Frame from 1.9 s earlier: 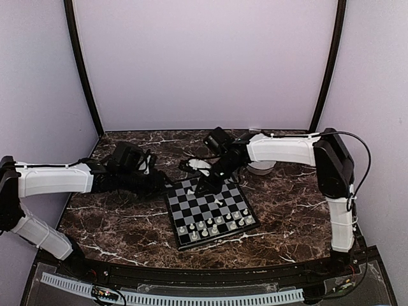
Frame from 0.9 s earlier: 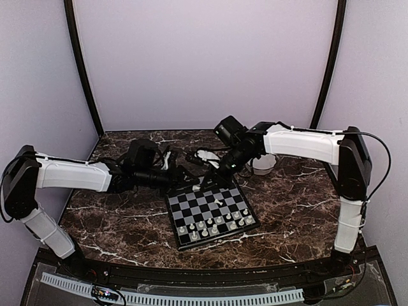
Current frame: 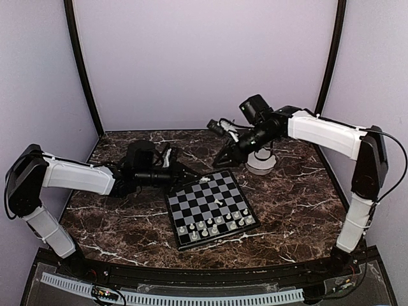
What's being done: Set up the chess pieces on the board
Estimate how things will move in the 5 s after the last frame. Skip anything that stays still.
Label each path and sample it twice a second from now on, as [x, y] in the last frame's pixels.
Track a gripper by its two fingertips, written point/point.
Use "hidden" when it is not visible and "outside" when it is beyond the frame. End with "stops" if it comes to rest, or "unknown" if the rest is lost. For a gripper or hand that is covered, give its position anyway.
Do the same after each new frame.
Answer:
tall white chess piece: [204, 180] [207, 162] [206, 157] [207, 157] [214, 165] [221, 178] [225, 206] [225, 221] [223, 226] stops
robot's left gripper: [198, 180]/[200, 177] [201, 161]/[202, 158] [204, 160]/[205, 156] [206, 160]/[206, 156] [205, 164]/[207, 155] [162, 165]/[179, 149] [125, 179]/[146, 163] [110, 188]/[129, 169] [108, 190]/[126, 171] [107, 192]/[125, 173] [110, 193]/[128, 174]
robot's right gripper: [214, 166]/[216, 161] [217, 152]/[220, 154] [211, 157]/[214, 159] [211, 156]/[212, 157] [213, 157]/[213, 158] [228, 177]/[228, 176] [231, 209]/[230, 207] [228, 219]/[227, 216] [225, 224]/[225, 221] stops

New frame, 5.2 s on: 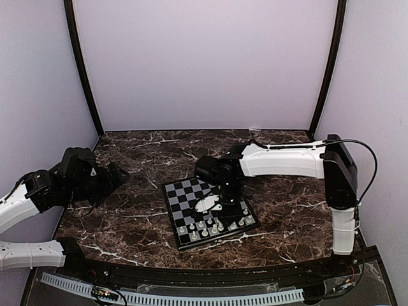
robot's left gripper: [111, 193]/[129, 174] [114, 190]/[132, 173] [135, 169]/[153, 159] [135, 172]/[152, 162] [130, 178]/[145, 167] [131, 179]/[146, 168] [131, 181]/[146, 171] [133, 183]/[147, 172] [134, 184]/[148, 173] [134, 184]/[148, 174] [157, 176]/[172, 173]
robot's right gripper: [226, 226]/[225, 220] [231, 211]/[230, 205] [229, 200]/[228, 193] [230, 226]/[225, 217] [224, 224]/[220, 215] [225, 228]/[221, 219] [224, 227]/[222, 223] [225, 225]/[223, 223] [226, 225]/[225, 222] [228, 223]/[225, 214] [228, 196]/[228, 189]

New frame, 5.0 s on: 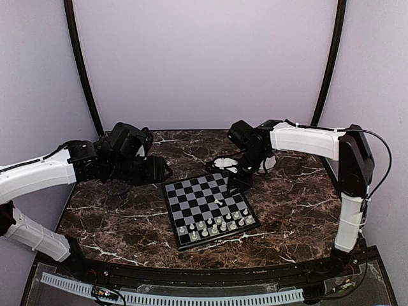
small white chess piece: [219, 202] [216, 203] [214, 204] [215, 203] [214, 198] [213, 192] [213, 189] hidden hidden [209, 173] [212, 152]
robot's left gripper: [156, 176]/[171, 172] [155, 180]/[171, 178] [157, 181]/[172, 179] [158, 182]/[173, 180] [158, 182]/[174, 181] [159, 184]/[174, 182] [181, 186]/[193, 181] [197, 187]/[204, 180] [204, 191]/[209, 186] [206, 185]/[208, 182] [205, 151]/[206, 149]
robot's right gripper: [228, 195]/[229, 188] [219, 201]/[221, 194] [216, 203]/[218, 196] [216, 202]/[218, 195] [217, 209]/[218, 202] [219, 205]/[219, 203] [213, 184]/[213, 181] [212, 188]/[211, 186] [211, 189]/[211, 186] [214, 185]/[214, 177] [230, 142]/[231, 147]

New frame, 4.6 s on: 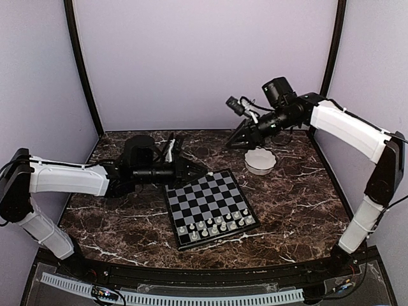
small white chess piece: [209, 173] [213, 146] [219, 148] [222, 146] [210, 146] [194, 184] [183, 218] hidden hidden hidden hidden
robot's left gripper: [204, 174]/[206, 172] [208, 148]/[210, 146] [215, 147]/[217, 146] [218, 145]/[220, 143] [194, 152]/[201, 146] [137, 170]/[145, 162] [115, 175]/[122, 167] [114, 178]/[121, 171] [113, 179]/[121, 173] [113, 180]/[121, 173] [114, 182]/[122, 176]
robot's right gripper: [226, 147]/[228, 142] [228, 142]/[228, 149] [224, 141]/[222, 149] [223, 145]/[223, 147] [218, 139]/[219, 139] [200, 187]/[200, 184] [184, 221]/[183, 218] [184, 233]/[183, 230] [185, 236]/[184, 233] stops

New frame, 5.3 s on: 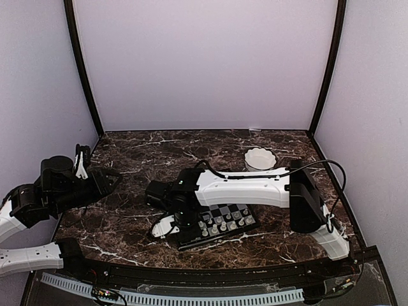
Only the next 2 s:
robot's left gripper: [114, 183]/[123, 177] [115, 181]/[125, 175] [111, 154]/[137, 152] [115, 129]/[144, 128] [124, 124]/[152, 124]
robot's right gripper: [186, 238]/[184, 233] [180, 230]/[177, 222] [219, 136]/[226, 118] [267, 110]/[286, 102] [271, 108]/[294, 105]

